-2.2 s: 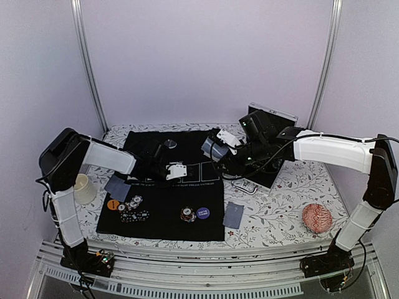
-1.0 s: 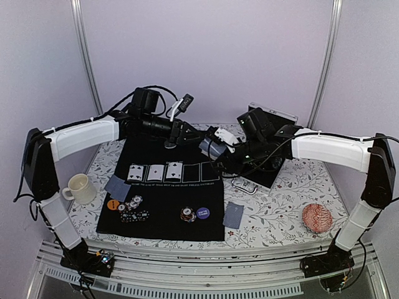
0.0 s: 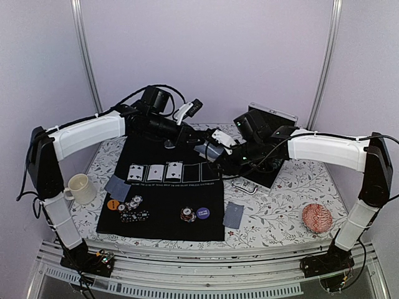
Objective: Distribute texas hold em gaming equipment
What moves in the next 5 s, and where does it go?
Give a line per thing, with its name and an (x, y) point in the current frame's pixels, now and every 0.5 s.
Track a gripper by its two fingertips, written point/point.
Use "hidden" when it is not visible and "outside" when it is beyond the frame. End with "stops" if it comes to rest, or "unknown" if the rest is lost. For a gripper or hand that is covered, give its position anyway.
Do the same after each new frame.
deck of blue-backed cards: (213, 153) (213, 153) (213, 151) (218, 145) (220, 143) (221, 144) (221, 144) (220, 145) (216, 147) (214, 148) (213, 149)
blue-backed playing card: (208, 151) (206, 150) (200, 134) (184, 146) (187, 163) (194, 170) stops
blue-backed playing card: hidden hidden (212, 150) (217, 144) (220, 142) (220, 143) (220, 144) (219, 145) (215, 147) (213, 148) (211, 148)
left gripper: (206, 138)/(204, 143) (203, 137)/(201, 140) (193, 125)/(193, 128) (178, 142)/(177, 144) (180, 161)/(180, 164) (190, 171)/(190, 175) (191, 166)/(192, 171) (192, 148)/(191, 153) (196, 141)/(194, 146) (199, 136)/(197, 142) (204, 135)/(202, 142)
right gripper: (214, 154)/(216, 159) (214, 154)/(216, 159) (214, 153)/(216, 158) (219, 147)/(221, 152) (222, 145)/(223, 150) (222, 146)/(224, 151) (222, 147)/(224, 152) (221, 148)/(223, 153) (218, 150)/(220, 155) (215, 151)/(217, 156) (214, 152)/(216, 157)

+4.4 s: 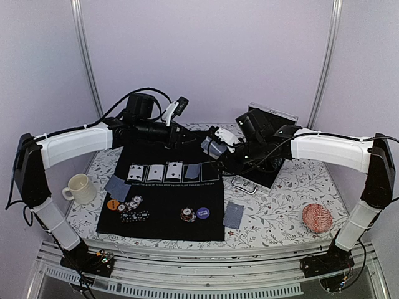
deck of blue-backed cards: (214, 148) (213, 149) (212, 149) (212, 149) (213, 149) (218, 147) (217, 146) (215, 147) (212, 150) (210, 154) (211, 158)
blue-backed playing card: (213, 148) (212, 148) (210, 148) (208, 147) (204, 144) (193, 135) (196, 136) (198, 140) (200, 144) (202, 150) (203, 156)
left gripper: (198, 136)/(195, 141) (203, 135)/(201, 142) (208, 135)/(206, 143) (206, 135)/(205, 140) (201, 134)/(200, 137) (188, 128)/(187, 130) (192, 129)/(191, 131) (196, 133)/(195, 136) (199, 137)/(198, 140) (202, 142)/(201, 144) (202, 147)/(201, 149)
right gripper: (216, 151)/(218, 156) (214, 152)/(216, 157) (213, 153)/(215, 158) (213, 153)/(215, 158) (214, 152)/(216, 157) (219, 149)/(221, 154) (218, 149)/(220, 154) (216, 150)/(218, 155) (214, 153)/(216, 158) (213, 156)/(214, 161) (213, 161)/(215, 166)

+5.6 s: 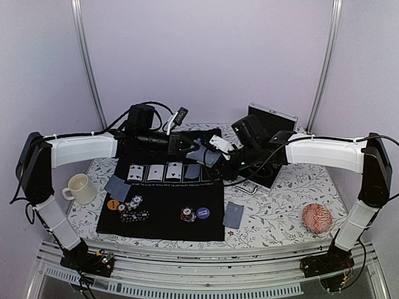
deck of blue-backed cards: (211, 158) (217, 166) (237, 189) (251, 206) (262, 222) (266, 232) (266, 235) stops
blue-backed playing card: (200, 153) (209, 163) (231, 187) (246, 204) (258, 218) (260, 224) (263, 228) stops
left gripper: (199, 146)/(199, 149) (208, 155)/(206, 157) (229, 178)/(228, 181) (246, 197)/(245, 199) (261, 213)/(259, 215) (262, 218)/(260, 220) (264, 222)/(262, 224) (266, 224)/(264, 226) (266, 222)/(264, 224) stops
right gripper: (213, 161)/(215, 166) (219, 169)/(221, 174) (238, 193)/(240, 198) (249, 211)/(251, 216) (259, 225)/(260, 231) (260, 223)/(263, 232) (264, 219)/(267, 230) (268, 218)/(270, 229) (272, 220)/(272, 231) (275, 223)/(272, 234) (273, 225)/(271, 234)

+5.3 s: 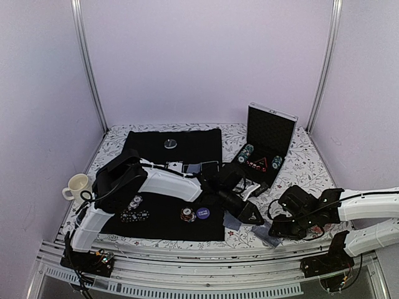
deck of blue-backed cards: (267, 236) (267, 235) (266, 234) (265, 234) (263, 235) (261, 235) stops
blue-backed playing card: (264, 227) (262, 225) (261, 224) (259, 224) (257, 226) (255, 227) (254, 228) (252, 229) (250, 229) stops
left gripper: (264, 222)/(262, 224) (261, 221)/(259, 223) (258, 220)/(256, 223) (257, 220)/(255, 223) (257, 221)/(255, 224) (256, 222)/(255, 225) (256, 222)/(254, 225) stops
right gripper: (272, 226)/(269, 234) (273, 222)/(270, 232) (273, 219)/(271, 229) (273, 220)/(270, 229) (267, 220)/(265, 229) (262, 220)/(260, 228) (266, 220)/(264, 228) (275, 222)/(273, 231) (277, 227)/(274, 235) (273, 229)/(270, 237) (271, 229)/(268, 236)

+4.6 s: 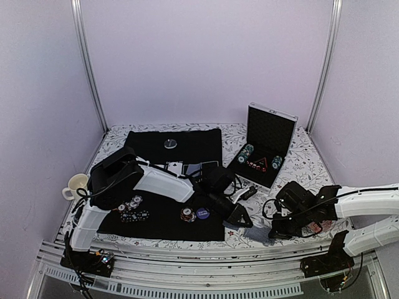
blue-backed playing card: (249, 230) (247, 229) (245, 229) (244, 230) (243, 230) (242, 230) (245, 228) (242, 229) (227, 183) (201, 133) (200, 136)
left gripper: (253, 225)/(251, 227) (253, 223)/(251, 226) (251, 223)/(249, 225) (248, 226)/(246, 228) (246, 227)/(245, 229) (246, 226)/(244, 228) (251, 222)/(249, 224) (246, 222)/(245, 225) (217, 181)/(216, 183) (188, 140)/(189, 143) (186, 143)/(187, 146)
right gripper: (272, 229)/(269, 237) (271, 229)/(268, 236) (272, 229)/(270, 236) (272, 229)/(270, 236) (270, 229)/(267, 237) (273, 226)/(270, 233) (270, 215)/(268, 220) (267, 205)/(267, 209) (251, 170)/(249, 182) (211, 145)/(219, 155) (204, 136)/(205, 139)

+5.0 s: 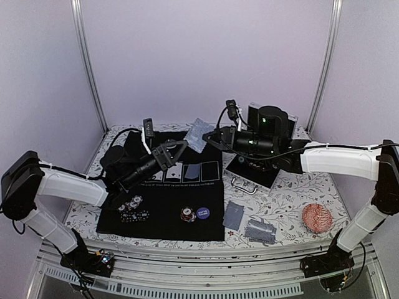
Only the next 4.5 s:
blue-backed playing card: (199, 135) (211, 144) (210, 166) (210, 170) stops
left gripper: (186, 141)/(188, 144) (182, 166)/(182, 176) (175, 163)/(172, 176) (173, 162)/(170, 175) (166, 160)/(164, 172) (138, 153)/(139, 167) (110, 145)/(115, 161) (99, 148)/(105, 166) (105, 154)/(109, 174) (111, 160)/(113, 181)
right gripper: (203, 135)/(204, 139) (216, 143)/(217, 146) (213, 162)/(214, 165) (213, 167)/(216, 169) (218, 165)/(222, 168) (254, 150)/(256, 157) (289, 135)/(290, 146) (308, 140)/(306, 156) (306, 146)/(304, 164) (304, 153)/(301, 172)

